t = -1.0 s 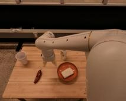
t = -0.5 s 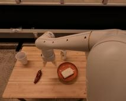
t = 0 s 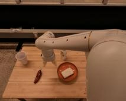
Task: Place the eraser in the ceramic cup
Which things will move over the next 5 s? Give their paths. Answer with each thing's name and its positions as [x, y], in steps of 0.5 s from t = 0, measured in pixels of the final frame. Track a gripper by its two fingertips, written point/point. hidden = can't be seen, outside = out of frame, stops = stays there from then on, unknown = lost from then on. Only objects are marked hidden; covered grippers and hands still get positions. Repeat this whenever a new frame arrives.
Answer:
robot's right gripper: [45, 66]/[57, 65] [45, 66]/[57, 65] [45, 66]/[57, 65] [45, 66]/[57, 65] [44, 61]/[55, 58] [43, 56]/[51, 52] [44, 55]/[50, 51] [44, 56]/[50, 51] [43, 57]/[49, 52] [44, 57]/[48, 54] [46, 55]/[46, 55]

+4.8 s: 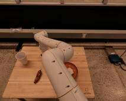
black and orange eraser: [47, 56] [46, 54] [41, 51] [32, 51] [27, 51] [22, 52] [18, 52] [17, 52] [16, 53] [17, 53] [19, 53]
robot's right gripper: [45, 56]/[46, 55] [45, 54]/[46, 53] [40, 51]/[40, 50] [32, 50]/[32, 49] [25, 50]/[26, 49] [20, 51]/[21, 50] [18, 51]/[19, 51] [16, 51]/[17, 51] [14, 52]/[16, 51] [13, 55]/[19, 48] [14, 55]/[22, 47]

